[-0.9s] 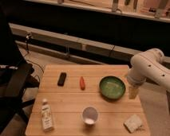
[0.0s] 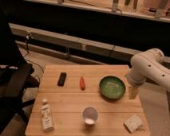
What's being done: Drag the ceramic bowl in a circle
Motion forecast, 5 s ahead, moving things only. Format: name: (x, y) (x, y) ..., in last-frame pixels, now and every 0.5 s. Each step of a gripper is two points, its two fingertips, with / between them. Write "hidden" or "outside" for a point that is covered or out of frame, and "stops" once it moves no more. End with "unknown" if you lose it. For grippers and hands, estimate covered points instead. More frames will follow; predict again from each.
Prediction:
robot's right gripper: (131, 98)/(126, 79) (131, 98)/(126, 79) (131, 98)/(126, 79) (128, 98)/(122, 79) (127, 98)/(120, 80) (126, 98)/(118, 80) (124, 98)/(116, 80) (123, 97)/(114, 80) (123, 97)/(114, 81) stops

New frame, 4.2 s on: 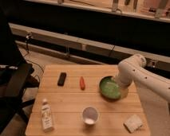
robot's right gripper: (122, 97)/(113, 81) (122, 98)/(113, 81) (122, 97)/(113, 81) (122, 97)/(112, 81) (121, 97)/(112, 82) (121, 97)/(112, 82) (121, 97)/(111, 82) (121, 97)/(112, 82) (120, 104)/(113, 91) (117, 100)/(115, 96) (117, 99)/(116, 98)

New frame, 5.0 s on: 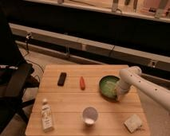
green ceramic bowl: (112, 87) (112, 87) (112, 87) (112, 87) (112, 87) (112, 87) (112, 87) (112, 87) (112, 87) (112, 87) (117, 84)
robot's right gripper: (117, 99)/(116, 98) (117, 98)/(116, 97) (117, 98)/(116, 97) (117, 98)/(117, 97) (117, 98)/(117, 97) (117, 98)/(117, 97) (117, 98)/(117, 97) (117, 98)/(117, 97) (117, 98)/(117, 97) (117, 98)/(117, 97) (124, 93)/(123, 92)

